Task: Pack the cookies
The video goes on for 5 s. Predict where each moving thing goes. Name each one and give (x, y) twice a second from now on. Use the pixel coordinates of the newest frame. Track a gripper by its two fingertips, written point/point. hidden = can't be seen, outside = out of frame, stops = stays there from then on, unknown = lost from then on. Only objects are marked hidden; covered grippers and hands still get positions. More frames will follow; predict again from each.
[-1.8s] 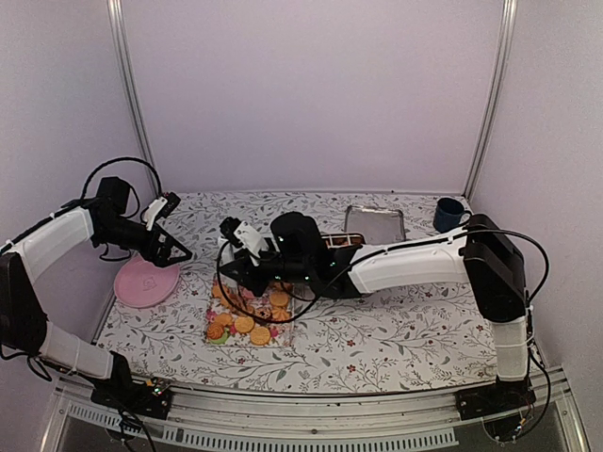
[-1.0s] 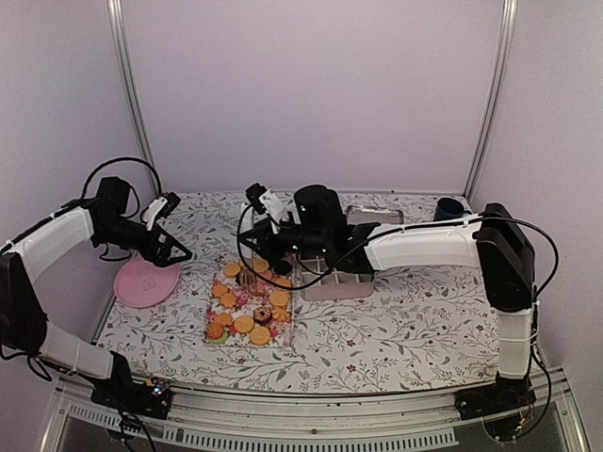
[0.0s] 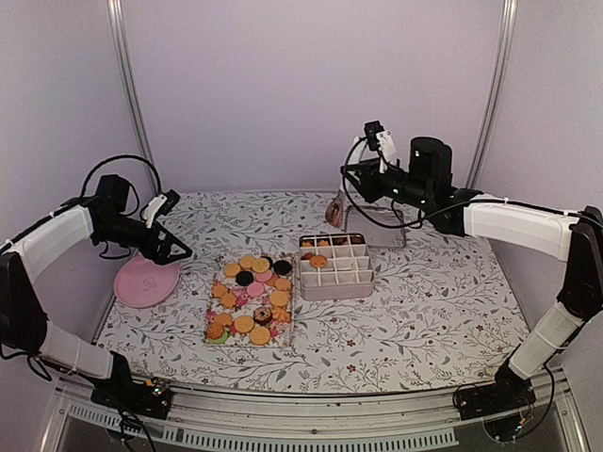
white-handled metal tongs: (348, 183) (350, 197) (333, 212) (328, 216) (325, 218) (324, 220) (323, 222) (322, 223) (336, 213) (360, 202) (365, 209)
small orange cookie: (318, 261) (318, 261) (318, 261) (318, 261) (318, 261) (318, 261) (318, 261) (318, 260) (330, 247) (355, 234) (360, 245)
robot's right gripper: (342, 170)/(347, 168) (346, 184)/(351, 182) (326, 198)/(334, 194) (318, 196)/(327, 191) (317, 204)/(325, 199) (314, 207)/(324, 201) (314, 210)/(324, 204) (314, 211)/(323, 206) (321, 204)/(330, 199) (355, 189)/(365, 185) (356, 197)/(366, 192)

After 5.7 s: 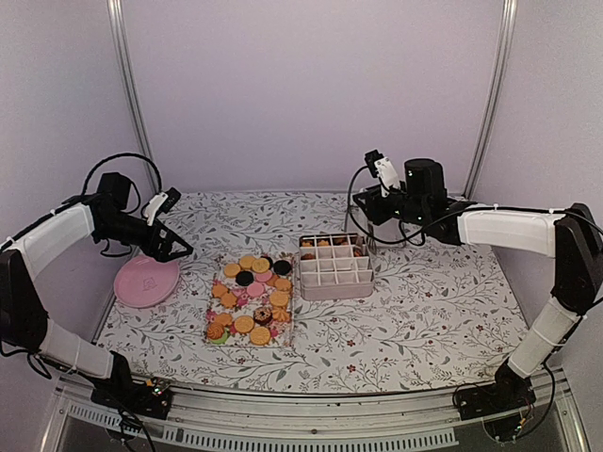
white-handled metal tongs: (367, 213) (367, 214) (378, 217) (379, 217) (379, 218) (379, 218) (379, 218) (374, 220) (369, 217) (364, 205) (291, 206)
robot's left gripper: (176, 238)/(192, 251) (176, 238)/(192, 251) (176, 238)/(192, 251) (176, 238)/(192, 251) (176, 238)/(192, 251) (176, 238)/(192, 251) (176, 237)/(192, 249) (178, 236)/(195, 248) (180, 236)/(196, 248) (180, 235)/(195, 248) (175, 219)/(189, 235)
robot's right gripper: (354, 198)/(364, 192) (359, 185)/(365, 182) (359, 178)/(371, 172) (385, 168)/(400, 164) (402, 213)/(413, 212) (392, 214)/(400, 212) (384, 212)/(390, 210) (374, 211)/(376, 210) (369, 214)/(370, 214) (370, 196)/(371, 196) (283, 175)/(284, 174)

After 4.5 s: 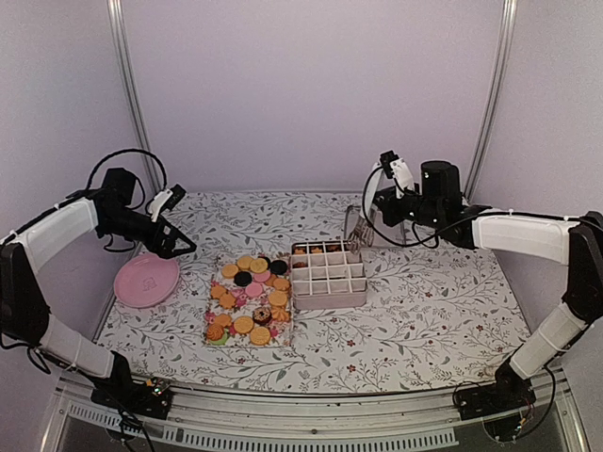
white-handled metal tongs: (367, 207) (296, 204) (240, 226) (233, 221) (237, 222) (240, 224) (235, 222) (229, 221) (224, 221) (224, 218) (227, 217)
robot's left gripper: (180, 235)/(195, 248) (175, 219)/(189, 235) (204, 244)/(207, 264) (225, 254)/(218, 273) (225, 254)/(219, 271) (226, 267)/(219, 278) (224, 275)/(223, 277) (219, 275)/(219, 275) (213, 278)/(213, 278) (217, 271)/(217, 271) (220, 272)/(220, 272)
robot's right gripper: (370, 196)/(371, 196) (283, 175)/(284, 174) (241, 216)/(242, 216) (232, 206)/(233, 205) (238, 215)/(238, 215) (241, 205)/(241, 205) (230, 205)/(231, 205) (231, 201)/(232, 200) (230, 200)/(230, 199) (243, 231)/(259, 213) (267, 187)/(281, 173)

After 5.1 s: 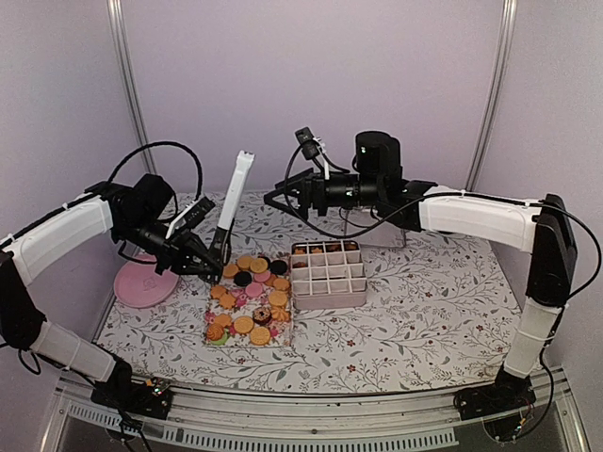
white-handled metal tongs: (227, 217) (233, 224) (237, 228) (239, 230) (240, 230) (241, 227) (239, 235) (235, 253) (231, 268) (224, 277) (218, 286)
robot's left gripper: (221, 271)/(221, 271) (225, 273)/(225, 273) (225, 281)/(225, 281) (223, 284)/(223, 284) (222, 285)/(222, 285) (224, 275)/(219, 293) (191, 261)/(195, 284) (180, 286)/(187, 306) (176, 283)/(187, 305) (174, 278)/(185, 300) (175, 275)/(186, 296)
robot's right gripper: (265, 201)/(276, 189) (241, 208)/(248, 191) (230, 224)/(235, 210) (233, 226)/(236, 217) (233, 228)/(235, 223) (234, 225)/(236, 220) (240, 229)/(244, 224) (228, 254)/(232, 249) (216, 274)/(220, 268) (212, 288)/(216, 281) (207, 293)/(214, 281)

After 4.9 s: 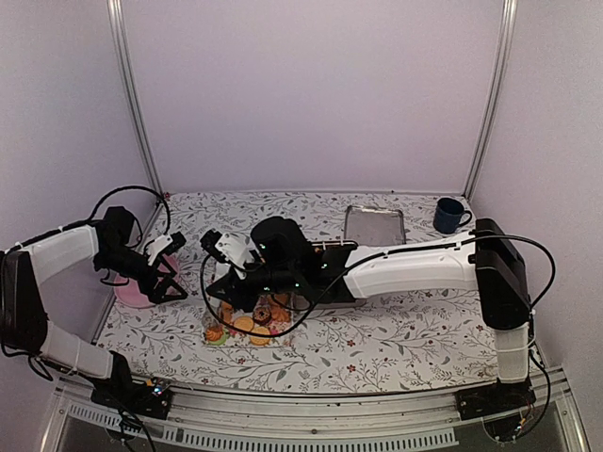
white-handled metal tongs: (219, 285) (214, 289) (211, 292) (209, 295) (207, 298) (203, 290) (198, 282) (193, 284) stops
orange swirl cookie: (214, 332) (212, 335) (212, 337) (213, 335) (214, 333) (216, 321) (217, 316) stops
robot's left gripper: (175, 275)/(186, 296) (175, 271)/(186, 291) (175, 271)/(186, 290) (175, 271)/(186, 290) (175, 270)/(186, 289) (175, 270)/(186, 289) (175, 269)/(186, 288) (168, 266)/(179, 283) (176, 270)/(187, 280) (168, 261)/(184, 271) (149, 263)/(167, 274)
robot's right gripper: (208, 292)/(214, 282) (204, 295)/(211, 283) (200, 297)/(206, 285) (197, 304)/(204, 290) (197, 302)/(204, 289) (197, 290)/(204, 278) (191, 282)/(201, 267) (188, 264)/(197, 252) (211, 274)/(219, 265) (204, 259)/(214, 250) (218, 306)/(223, 301)

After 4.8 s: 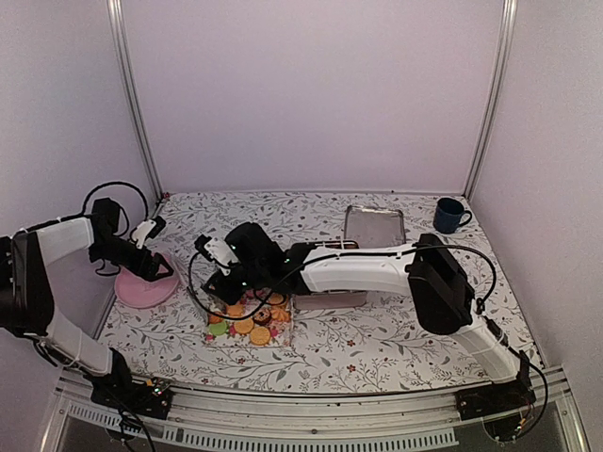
white-handled metal tongs: (191, 287) (191, 288) (188, 292) (179, 238) (175, 198) (174, 187) (171, 186) (172, 165) (206, 215) (219, 242) (222, 250)
robot's left gripper: (154, 262)/(172, 273) (148, 264)/(166, 276) (148, 266)/(166, 279) (150, 223)/(165, 238) (169, 212)/(166, 223) (181, 227)/(173, 228) (178, 218)/(177, 218) (183, 211)/(183, 211) (211, 260)/(211, 260) (212, 286)/(212, 286) (211, 287)/(211, 287)
robot's right gripper: (207, 288)/(214, 281) (220, 306)/(222, 303) (221, 298)/(221, 298) (219, 271)/(219, 271) (208, 232)/(208, 232) (206, 225)/(206, 225) (205, 224)/(205, 224) (201, 229)/(215, 222) (259, 215)/(268, 203) (245, 226)/(244, 215) (228, 242)/(228, 238)

